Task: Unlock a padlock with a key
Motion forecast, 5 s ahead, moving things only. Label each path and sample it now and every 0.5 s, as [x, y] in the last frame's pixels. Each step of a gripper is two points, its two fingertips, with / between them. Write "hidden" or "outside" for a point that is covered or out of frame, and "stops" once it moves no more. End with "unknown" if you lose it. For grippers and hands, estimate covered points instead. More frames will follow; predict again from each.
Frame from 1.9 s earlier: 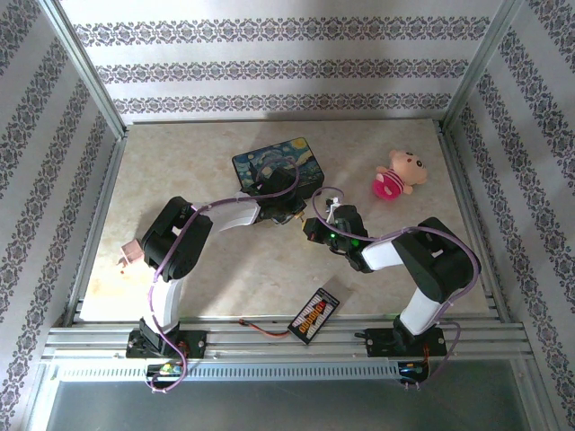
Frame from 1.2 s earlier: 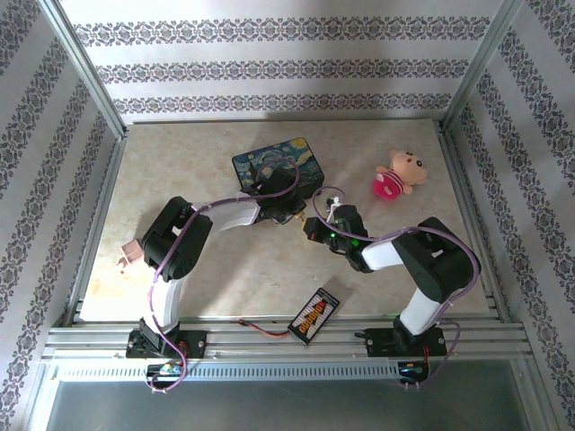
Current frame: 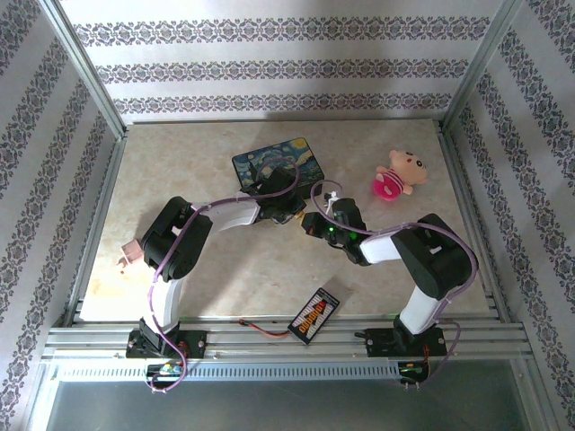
robot's left gripper: [301, 211]/[307, 206] [301, 210]/[307, 206] [303, 210]/[308, 205] [303, 210]/[308, 205] [303, 210]/[308, 205] [303, 210]/[308, 205] [301, 209]/[307, 204] [300, 214]/[311, 204] [292, 208]/[305, 199] [290, 206]/[304, 198] [295, 203]/[302, 198]
robot's right gripper: [300, 216]/[300, 216] [299, 215]/[299, 215] [299, 214]/[305, 215] [307, 221]/[314, 222] [304, 221]/[308, 223] [302, 215]/[304, 216] [301, 215]/[301, 215] [300, 213]/[300, 213] [298, 209]/[298, 209] stops

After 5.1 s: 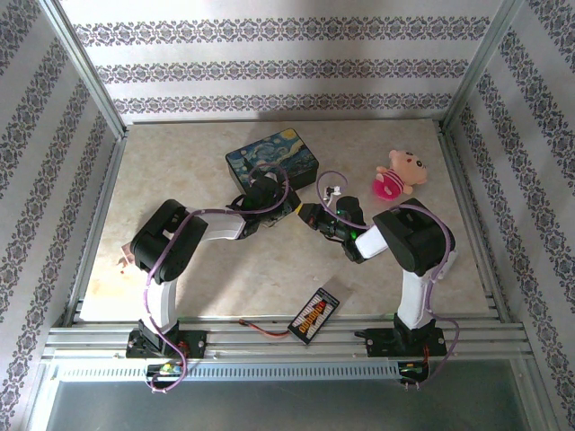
Starry Night tin box: [272, 166] [272, 166] [273, 167] [275, 171] [277, 174] [279, 176] [279, 177] [278, 177] [276, 177] stops
robot's left gripper: [296, 202]/[302, 198] [297, 199]/[300, 197] [295, 202]/[295, 201] [299, 207]/[299, 207] [303, 212]/[304, 212] stops
robot's right gripper: [296, 206]/[296, 206] [296, 205]/[298, 207] [304, 208]/[307, 209] [301, 219]/[305, 218] [298, 219]/[305, 216] [297, 218]/[304, 214] [298, 218]/[304, 215] [299, 216]/[299, 216] stops

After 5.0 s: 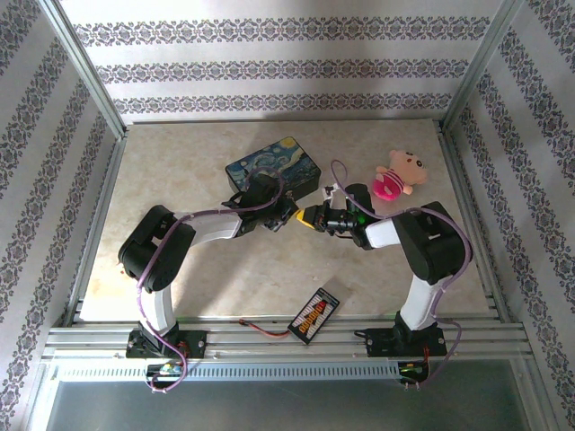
small brass padlock: [293, 210] [298, 207] [301, 204] [302, 202] [302, 203] [293, 211] [288, 214] stops
robot's left gripper: [301, 211]/[302, 210] [302, 217]/[310, 207] [292, 228]/[310, 207] [261, 186]/[291, 177] [247, 192]/[279, 194] [237, 195]/[269, 197] [230, 199]/[262, 200] [230, 202]/[261, 200] stops
robot's right gripper: [298, 214]/[298, 214] [302, 208]/[302, 208] [303, 205]/[303, 205] [304, 206]/[304, 206] [305, 206]/[305, 206] [302, 211]/[305, 213] [291, 206]/[299, 207] [282, 214]/[299, 214] [273, 213]/[291, 211] [278, 215]/[292, 212] [285, 213]/[292, 212]

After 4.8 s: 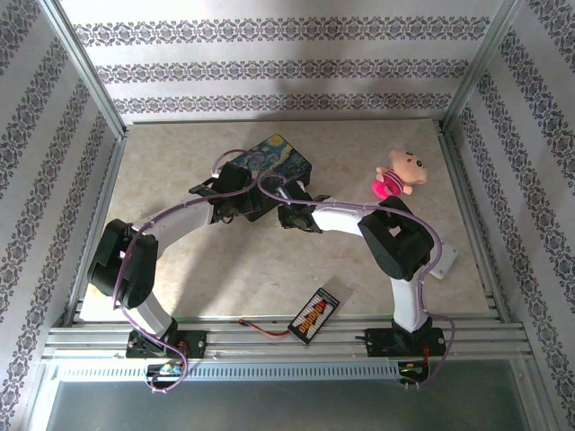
Starry Night tin box: [264, 178] [264, 178] [264, 178] [264, 178] [264, 177] [263, 175] [262, 174] [261, 173] [261, 172] [267, 173] [278, 175]
small brass padlock: [287, 215] [287, 215] [287, 215] [287, 214] [286, 211] [284, 208] [282, 205] [282, 202] [282, 201] [287, 203] [294, 208]
small metal key: [288, 219] [288, 219] [288, 219] [288, 218] [288, 216] [287, 213] [285, 209] [284, 207] [284, 205] [289, 208] [296, 213]
robot's right gripper: [285, 213]/[292, 212] [286, 212]/[292, 212] [286, 212]/[292, 212] [283, 211]/[289, 212] [282, 210]/[286, 212] [280, 206]/[284, 208] [280, 203]/[283, 206] [279, 200]/[282, 203] [281, 198]/[283, 201] [285, 198]/[287, 201] [293, 208]/[295, 211]

